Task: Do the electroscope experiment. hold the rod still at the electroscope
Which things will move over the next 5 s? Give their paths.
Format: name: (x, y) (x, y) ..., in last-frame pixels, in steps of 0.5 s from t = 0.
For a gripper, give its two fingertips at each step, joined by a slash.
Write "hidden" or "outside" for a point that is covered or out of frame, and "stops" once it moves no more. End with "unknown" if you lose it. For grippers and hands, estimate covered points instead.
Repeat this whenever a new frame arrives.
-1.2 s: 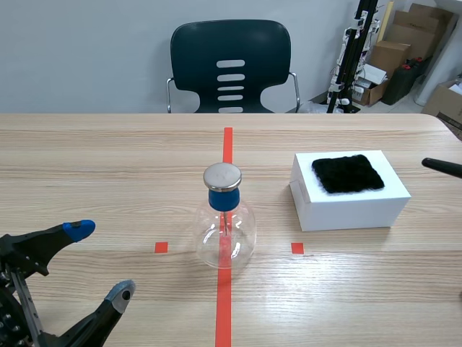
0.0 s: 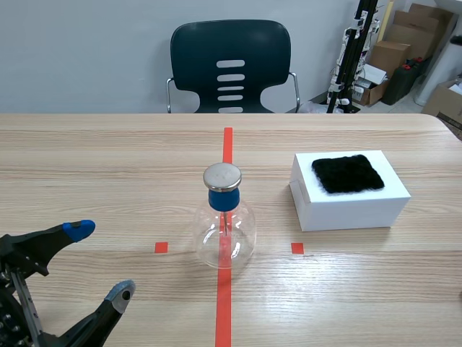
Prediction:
black rubber rod: (457, 40) (392, 50) (344, 86) (321, 122) (318, 131) (318, 135) stops
right gripper: outside outside outside (400, 90)/(399, 107) (396, 96)/(395, 113) stops

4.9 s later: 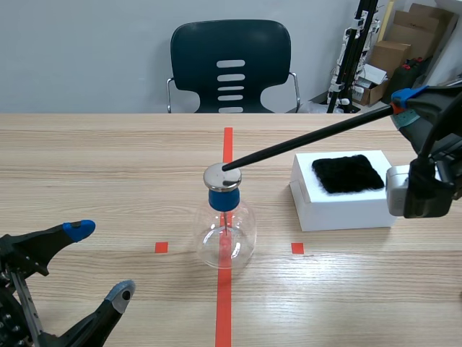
black rubber rod: (318, 135) (318, 135) (318, 135) (328, 137) (366, 136) (415, 121) (441, 122) (450, 180) stops

